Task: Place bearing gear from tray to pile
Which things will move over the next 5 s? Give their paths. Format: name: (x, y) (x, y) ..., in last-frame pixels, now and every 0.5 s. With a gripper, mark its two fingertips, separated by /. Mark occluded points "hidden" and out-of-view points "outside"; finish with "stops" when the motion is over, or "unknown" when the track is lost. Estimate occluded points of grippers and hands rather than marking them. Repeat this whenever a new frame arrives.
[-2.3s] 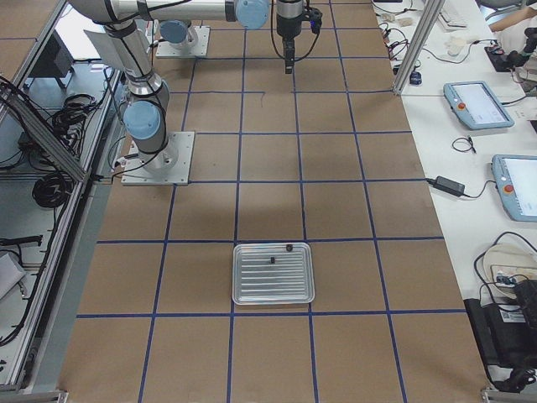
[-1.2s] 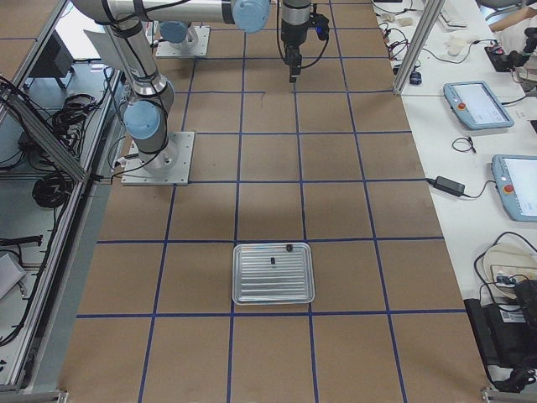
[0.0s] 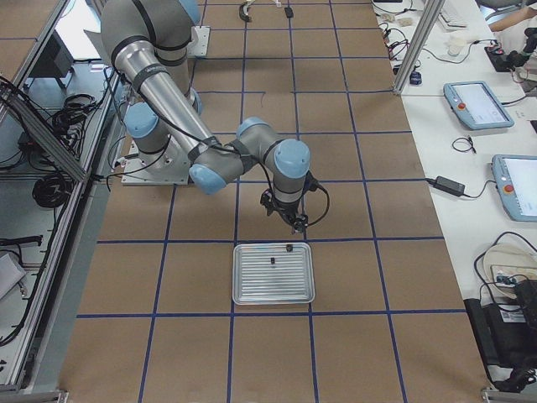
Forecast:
small black bearing gear: (273, 260) (273, 260) (273, 260) (273, 260) (273, 260) (272, 209) (272, 153) (273, 103) (283, 84) (289, 69) (287, 76)
robot's right gripper: (271, 215)/(293, 232) (267, 244)/(288, 259) (266, 253)/(286, 265) (266, 253)/(284, 263) (272, 258)/(277, 261) (270, 243)/(274, 245) (269, 164)/(271, 167) (275, 97)/(276, 100) (287, 73)/(287, 75) (290, 66)/(290, 69) (292, 59)/(290, 72)

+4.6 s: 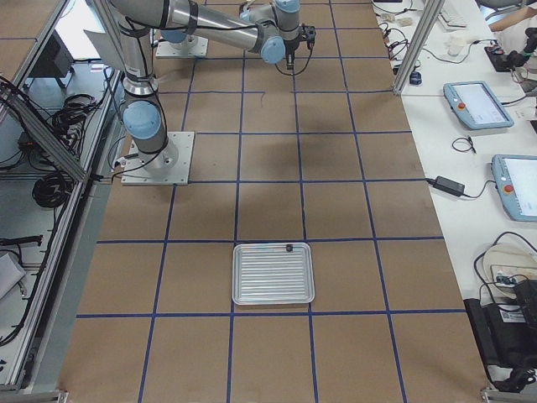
small black bearing gear: (289, 68) (286, 80) hidden hidden hidden (284, 84) (284, 85) (284, 86) (287, 79) (290, 72) (299, 38)
robot's left gripper: outside outside (282, 2)/(281, 12) (291, 36)/(288, 48) (292, 62)/(287, 73) (291, 72)/(286, 84) (289, 75)/(284, 86) (287, 77)/(283, 87) (286, 81)/(284, 84) (293, 64)/(292, 67) (299, 26)/(298, 29)
robot's right gripper: (289, 66)/(289, 70) (293, 57)/(292, 74) (288, 84)/(295, 102) (273, 138)/(288, 158) (268, 198)/(290, 215) (271, 228)/(294, 237) (279, 237)/(301, 240) (279, 241)/(301, 243) (279, 242)/(299, 244) stops

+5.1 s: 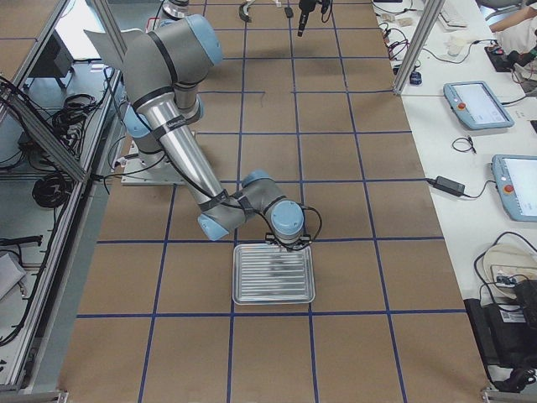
small black bearing gear: (300, 34) hidden hidden hidden hidden (268, 8) (268, 8) (268, 8) hidden hidden hidden
larger black bearing gear: (289, 248) hidden hidden hidden hidden hidden hidden (302, 189) (303, 135) (304, 81) (300, 78)
robot's left gripper: (298, 23)/(297, 25) (281, 2)/(281, 4) outside/(269, 1) (269, 5)/(268, 7) (269, 5)/(269, 8) outside/(272, 6) outside/(280, 4) outside/(286, 4) outside/(290, 10) (292, 5)/(292, 14) (292, 14)/(292, 24)
robot's right gripper: (281, 244)/(296, 245) (282, 246)/(297, 247) (282, 246)/(297, 247) (283, 247)/(297, 247) (283, 247)/(297, 247) (285, 247)/(294, 247) (292, 244)/(299, 245) (299, 185)/(306, 186) (301, 117)/(306, 119) (301, 79)/(305, 82) (300, 68)/(302, 71)

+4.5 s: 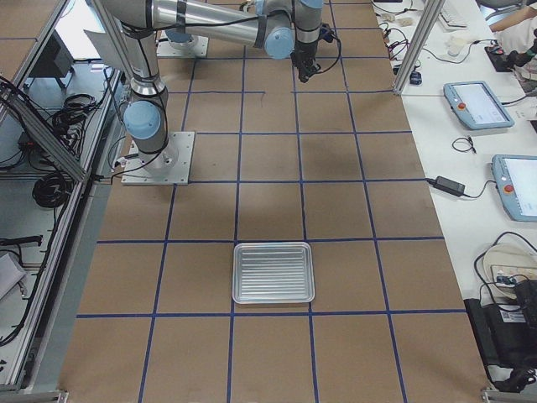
larger black bearing gear: (304, 80) (300, 78) (296, 76) (292, 80) (288, 88) stops
robot's left gripper: (292, 5)/(292, 15) (292, 14)/(292, 24) (291, 19)/(291, 29) (291, 23)/(290, 32) (291, 28)/(289, 38) (296, 45)/(293, 56) (297, 68)/(291, 80) (294, 79)/(288, 92) (291, 82)/(285, 94) (289, 82)/(283, 94) (288, 88)/(285, 93)
robot's right gripper: (301, 79)/(305, 82) (300, 68)/(302, 71) (295, 71)/(297, 74) (292, 75)/(296, 81) (294, 68)/(303, 80) (295, 63)/(303, 77) (297, 57)/(300, 72) (296, 53)/(297, 68) stops

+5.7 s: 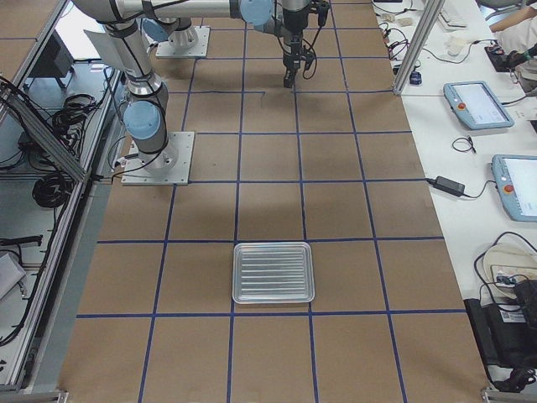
robot's left gripper: (291, 84)/(289, 88) (302, 54)/(302, 58) (300, 20)/(299, 24) outside/(284, 2) outside/(272, 2) (270, 5)/(269, 7) (269, 6)/(269, 8) (268, 6)/(267, 8) (269, 2)/(268, 9) outside/(275, 5) outside

